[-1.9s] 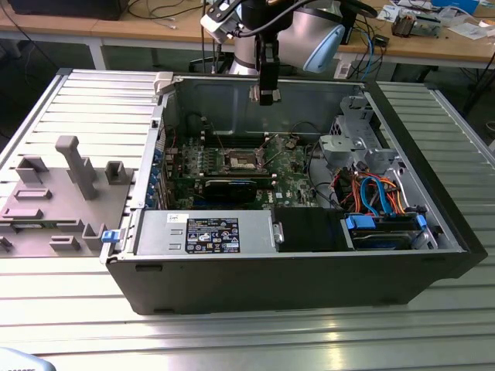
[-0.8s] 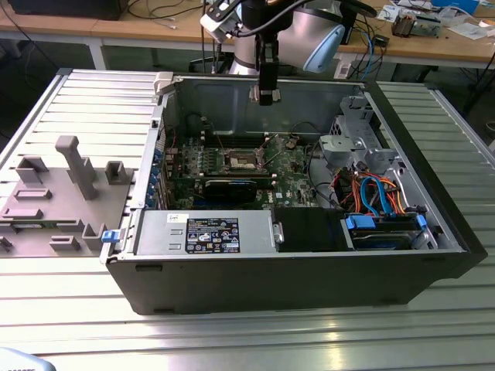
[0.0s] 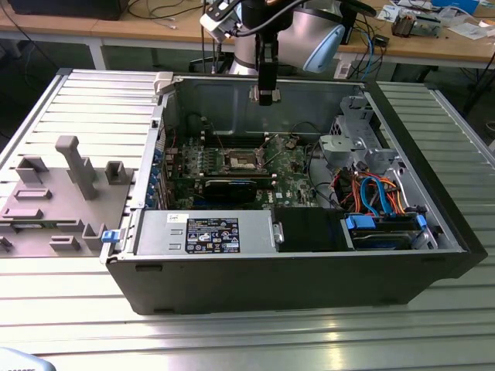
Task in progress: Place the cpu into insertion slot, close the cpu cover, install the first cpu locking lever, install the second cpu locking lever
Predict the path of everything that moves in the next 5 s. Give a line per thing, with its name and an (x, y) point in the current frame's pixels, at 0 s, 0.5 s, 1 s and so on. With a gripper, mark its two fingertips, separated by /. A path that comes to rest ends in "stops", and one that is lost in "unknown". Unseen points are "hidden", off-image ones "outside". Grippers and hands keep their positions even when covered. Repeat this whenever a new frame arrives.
silver CPU chip: (265, 94) (265, 95) (265, 95) (265, 96) (264, 98) (264, 100) (263, 102) (262, 103) stops
gripper: (264, 105)/(264, 90) (264, 105)/(264, 90) (264, 105)/(263, 91) (263, 107)/(263, 92) (263, 107)/(262, 93) (262, 114)/(262, 100) (262, 114)/(262, 100) (261, 115)/(261, 100) stops

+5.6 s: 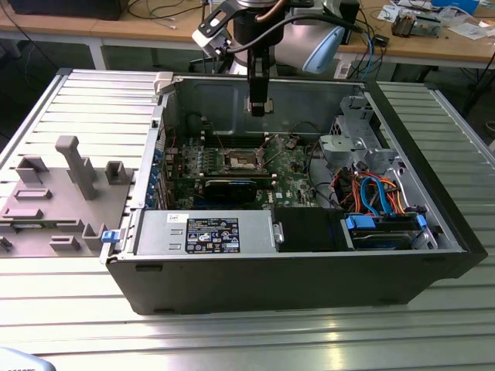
silver CPU chip: (259, 104) (258, 105) (257, 106) (256, 107) (255, 109) (255, 112) (254, 114) (253, 115) stops
gripper: (257, 116)/(257, 101) (257, 116)/(257, 101) (255, 117)/(255, 102) (255, 117)/(255, 102) (254, 120)/(254, 105) (253, 123)/(253, 108) (253, 125)/(253, 110) (252, 125)/(252, 110) stops

